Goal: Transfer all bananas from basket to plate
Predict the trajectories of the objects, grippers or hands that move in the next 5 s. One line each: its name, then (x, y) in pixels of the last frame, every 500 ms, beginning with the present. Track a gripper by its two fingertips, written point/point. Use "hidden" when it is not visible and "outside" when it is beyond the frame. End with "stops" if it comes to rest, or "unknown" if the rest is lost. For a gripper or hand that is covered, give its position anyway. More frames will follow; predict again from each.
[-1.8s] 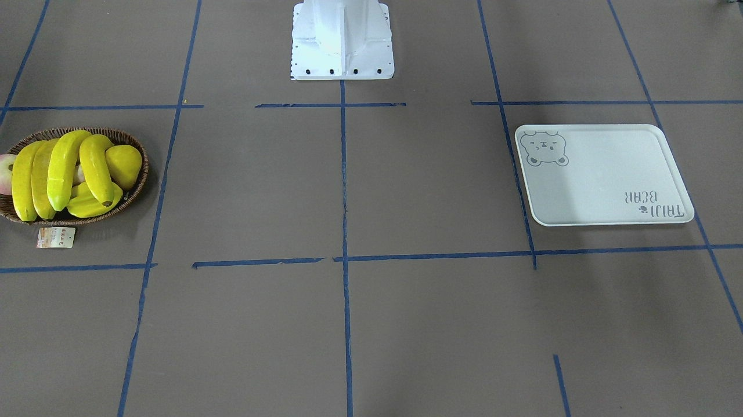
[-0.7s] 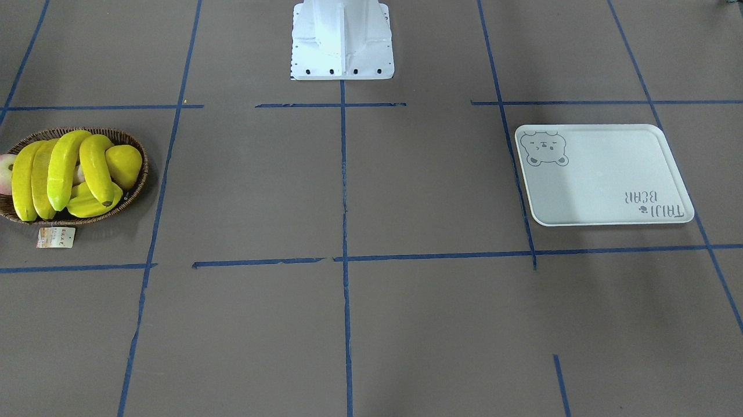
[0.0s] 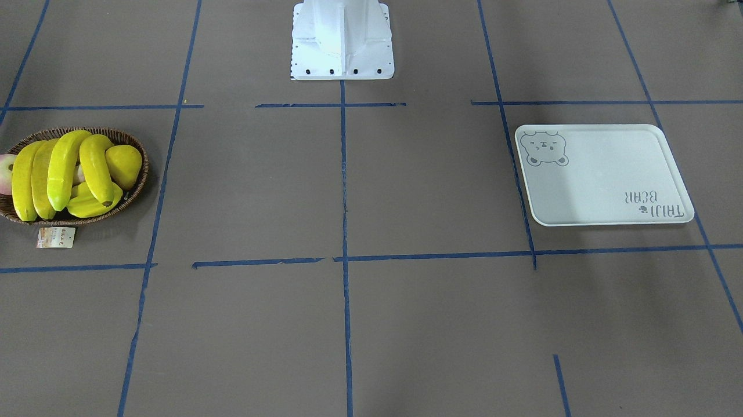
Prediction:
robot's right gripper: outside outside outside (74, 161)/(31, 172) (103, 158)/(62, 168) (118, 158)/(86, 167) (111, 153)/(79, 165) (109, 152)/(78, 164) (115, 151)/(84, 163) (113, 153)/(85, 163) (109, 154)/(91, 161)

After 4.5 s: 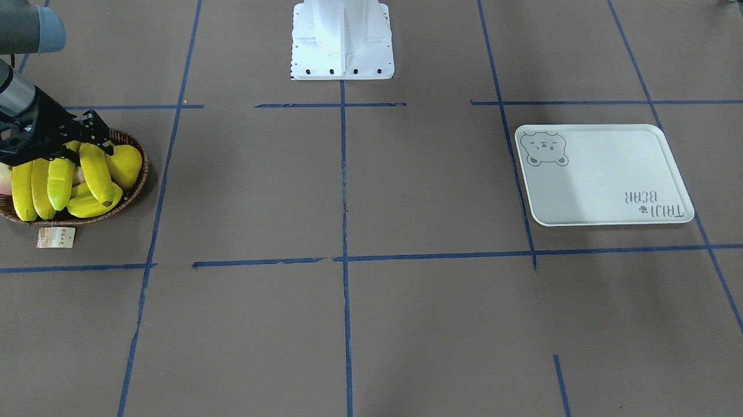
yellow banana: (96, 169) (105, 163) (114, 158) (131, 152) (184, 149) (237, 145) (279, 138) (300, 127) (310, 121) (316, 117) (322, 113)
robot's left gripper: outside outside outside outside outside/(734, 149) (649, 176)/(622, 169) (488, 172)/(465, 167) (377, 139)/(353, 129) (346, 120)/(321, 108) stops
robot's right gripper: (113, 153)/(85, 163) (109, 154)/(91, 161) (96, 143)/(79, 151) (149, 140)/(131, 149) (250, 139)/(233, 145) (280, 130)/(263, 136) (290, 125)/(272, 132) (313, 109)/(296, 118) (321, 103)/(304, 112) (328, 95)/(311, 104) (330, 91)/(314, 101)

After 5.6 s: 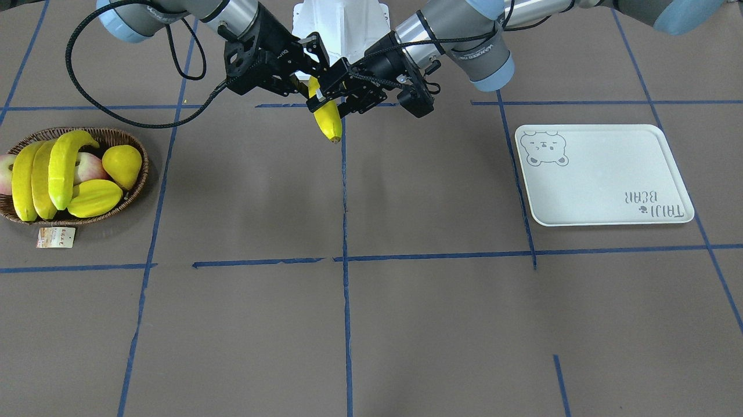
yellow banana: (326, 111) (333, 117) (340, 123) (429, 136) (544, 151) (629, 156) (646, 169) (649, 175) (649, 180) stops
robot's left gripper: (334, 117)/(311, 106) (327, 116)/(316, 111) (334, 125)/(323, 121) (417, 159)/(402, 158) (545, 160)/(529, 162) (634, 168)/(618, 172) (654, 182)/(638, 186) (658, 185)/(643, 188) (666, 179)/(636, 186) (660, 163)/(621, 170) (631, 141)/(591, 149)
robot's right gripper: (333, 89)/(316, 98) (339, 81)/(312, 98) (341, 73)/(305, 96) (334, 79)/(297, 102) (314, 97)/(276, 117) (262, 129)/(223, 144) (246, 137)/(206, 151) (244, 138)/(205, 151) (243, 135)/(204, 150) (219, 144)/(178, 157) (139, 152)/(94, 162)

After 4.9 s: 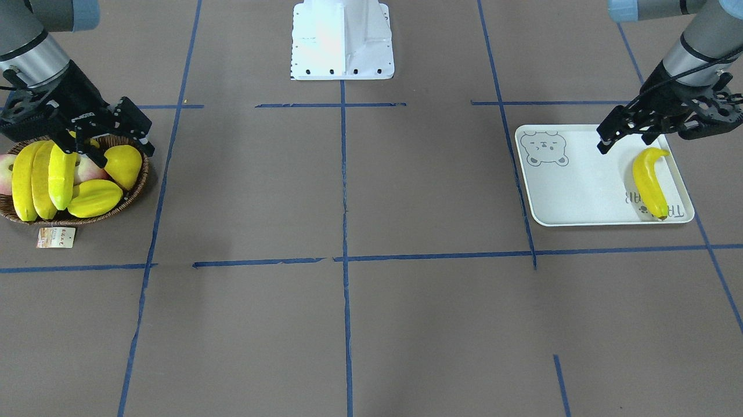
long greenish-yellow banana: (63, 168) (63, 168) (63, 168) (63, 168) (63, 168) (63, 168) (63, 163) (63, 156) (78, 143) (130, 134) (203, 129)
robot's left gripper: (643, 142)/(602, 150) (550, 132)/(512, 140) (515, 128)/(477, 136) (504, 124)/(467, 133) (498, 123)/(461, 132) (495, 123)/(458, 132) (483, 119)/(446, 127) (480, 118)/(443, 126) (478, 117)/(442, 125) (462, 116)/(424, 120) (417, 126)/(384, 119)
robot's right gripper: (153, 154)/(109, 164) (98, 141)/(53, 148) (89, 146)/(45, 149) (91, 147)/(48, 149) (92, 147)/(50, 148) (86, 148)/(56, 149) (83, 149)/(57, 149) (83, 142)/(67, 143) (82, 115)/(68, 119) (151, 117)/(138, 125) (222, 111)/(208, 120)

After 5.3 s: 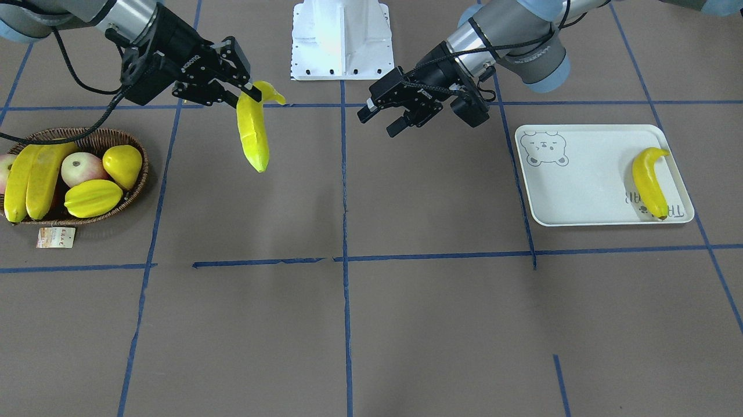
long greenish-yellow banana: (253, 125) (279, 116) (304, 108) (319, 104) (321, 105) (323, 106) (333, 114) (348, 125) (426, 148) (494, 151) (560, 149)
robot's left gripper: (390, 132)/(363, 119) (364, 130)/(338, 115) (351, 129)/(324, 115) (337, 117)/(309, 102) (330, 113)/(305, 99) (324, 115)/(313, 110) (325, 116)/(314, 111) (346, 135)/(336, 132) (424, 164)/(412, 163) (529, 160)/(517, 162) (596, 155)/(583, 159)
robot's right gripper: (259, 99)/(245, 108) (300, 87)/(287, 97) (321, 79)/(308, 89) (323, 78)/(310, 88) (323, 77)/(310, 87) (323, 75)/(309, 86) (328, 60)/(294, 88) (325, 52)/(291, 81) (295, 71)/(260, 96) (261, 89)/(225, 109) (254, 93)/(219, 112)

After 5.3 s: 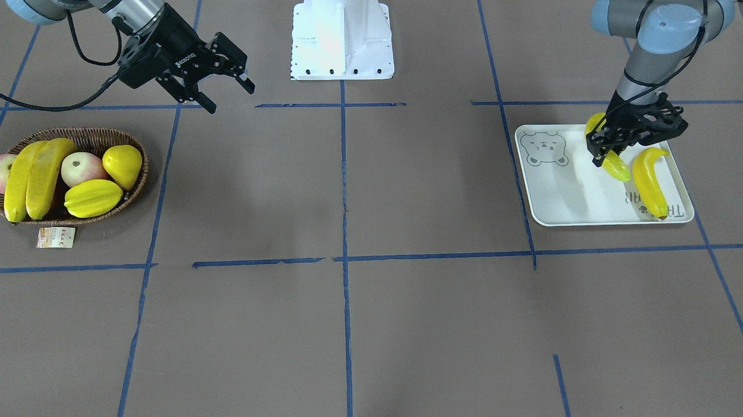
long greenish-yellow banana: (605, 148) (612, 167) (614, 172) stops
robot's left gripper: (609, 160)/(596, 163) (617, 177)/(603, 180) (632, 178)/(602, 183) (624, 173)/(586, 176) (569, 159)/(536, 160) (488, 150)/(457, 151) (473, 149)/(442, 149) stops
robot's right gripper: (253, 92)/(217, 111) (251, 89)/(216, 108) (251, 88)/(215, 107) (232, 98)/(196, 114) (149, 121)/(108, 132) (92, 133)/(47, 138) (73, 145)/(29, 145) (72, 148)/(29, 148) (70, 150)/(36, 149) (69, 151)/(37, 151) (62, 152)/(41, 152)

